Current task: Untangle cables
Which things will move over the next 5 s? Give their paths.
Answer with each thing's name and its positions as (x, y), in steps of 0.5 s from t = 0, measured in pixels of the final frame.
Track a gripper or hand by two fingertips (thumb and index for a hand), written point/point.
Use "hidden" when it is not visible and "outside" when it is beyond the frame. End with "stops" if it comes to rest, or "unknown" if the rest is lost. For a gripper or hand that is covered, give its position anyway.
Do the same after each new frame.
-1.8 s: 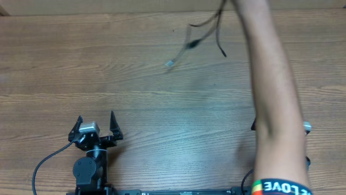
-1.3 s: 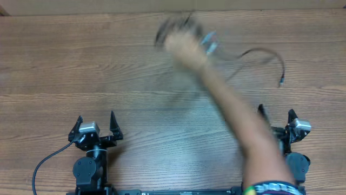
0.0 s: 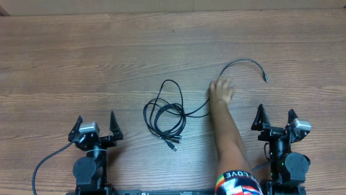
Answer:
black USB cable: (167, 111) (162, 110) (158, 108) (160, 102) (167, 102) (175, 104) (177, 104) stops
thin black USB cable: (187, 108) (184, 113) (181, 118) (172, 117) stops
hand on the left: outside outside (172, 138)/(164, 127) (172, 124)/(173, 115) (171, 124)/(167, 115) (169, 126)/(159, 117) (170, 124)/(158, 114) (166, 154)/(158, 145) outside outside outside
hand on the right: (212, 83)/(220, 77) (203, 102)/(209, 95) (194, 120)/(198, 113) (186, 116)/(188, 108) (190, 122)/(192, 114) (195, 129)/(199, 121) (196, 129)/(202, 121) (201, 112)/(204, 101) outside outside outside

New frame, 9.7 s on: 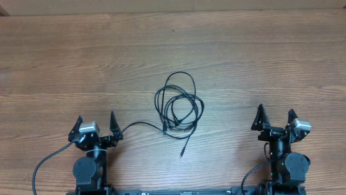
robot's right gripper: (262, 105)/(289, 110) (262, 105)/(289, 110) (262, 105)/(289, 110) (262, 105)/(289, 110) (260, 106)/(287, 109) (255, 106)/(283, 105) (255, 106)/(282, 105) (256, 105)/(283, 104) (256, 105)/(284, 104) (260, 109)/(290, 108) (294, 136)/(335, 133)

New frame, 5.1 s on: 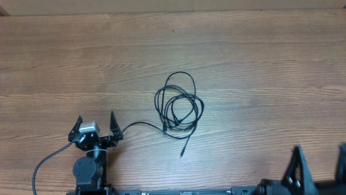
robot's left gripper: (82, 117)/(111, 112) (82, 117)/(111, 112) (82, 117)/(111, 112) (82, 117)/(111, 112) (82, 117)/(111, 112) (84, 116)/(113, 112) (87, 105)/(119, 109) (24, 115)/(85, 123) outside outside (143, 8)/(171, 28)
robot's right gripper: (302, 148)/(345, 144) (312, 104)/outside (283, 47)/(318, 54) (265, 41)/(295, 48) (265, 36)/(295, 43) (258, 36)/(286, 43) (230, 52)/(255, 55) (227, 56)/(252, 58) (227, 59)/(252, 61) (231, 58)/(257, 59) (233, 59)/(260, 60)

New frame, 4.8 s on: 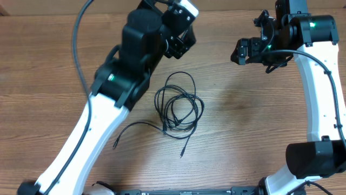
black USB cable: (179, 104) (179, 104) (179, 104) (179, 104) (179, 104) (179, 104) (179, 103) (179, 100) (181, 80) (179, 62) (169, 60)
thin black USB cable: (172, 119) (172, 119) (172, 119) (172, 119) (172, 119) (172, 119) (172, 119) (172, 119) (171, 112) (170, 106) (169, 106)
robot's left gripper: outside/(186, 25) (136, 32)/(161, 50) (148, 56)/(171, 69) (157, 61)/(179, 71) (176, 70)/(193, 83) (172, 57)/(187, 75) (169, 62)/(184, 79) (177, 66)/(178, 67) (173, 43)/(174, 43) outside outside
robot's right gripper: (233, 59)/(259, 60) (234, 60)/(261, 61) (237, 63)/(265, 64) (240, 64)/(269, 65) (240, 67)/(269, 70) (241, 69)/(270, 72) (240, 67)/(269, 71) (239, 63)/(267, 67) (237, 59)/(265, 62) (234, 64)/(262, 68) (214, 77)/(238, 80)

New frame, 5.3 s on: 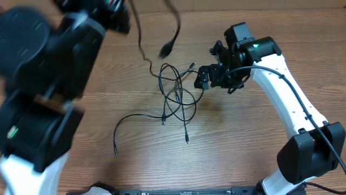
black USB cable: (164, 60) (125, 101) (129, 95) (124, 90) (118, 87) (120, 86) (122, 86) (122, 85) (123, 85) (127, 86) (129, 87)
thin black USB cable: (169, 107) (161, 113) (159, 118) (158, 119) (157, 119) (157, 119) (157, 119) (157, 119) (157, 119) (160, 116) (161, 115)
robot's left gripper: outside (52, 55)/(53, 55) (62, 50)/(63, 50) (66, 42)/(67, 42) (65, 51)/(65, 51) (73, 48)/(73, 48) (79, 47)/(79, 47) stops
robot's right gripper: (197, 85)/(220, 85) (193, 79)/(215, 78) (180, 107)/(204, 100) (180, 116)/(204, 106) (174, 133)/(197, 122) (154, 127)/(180, 133) (153, 125)/(175, 140) (153, 123)/(169, 142) (164, 126)/(167, 129) (173, 120)/(173, 120) (211, 85)/(211, 85)

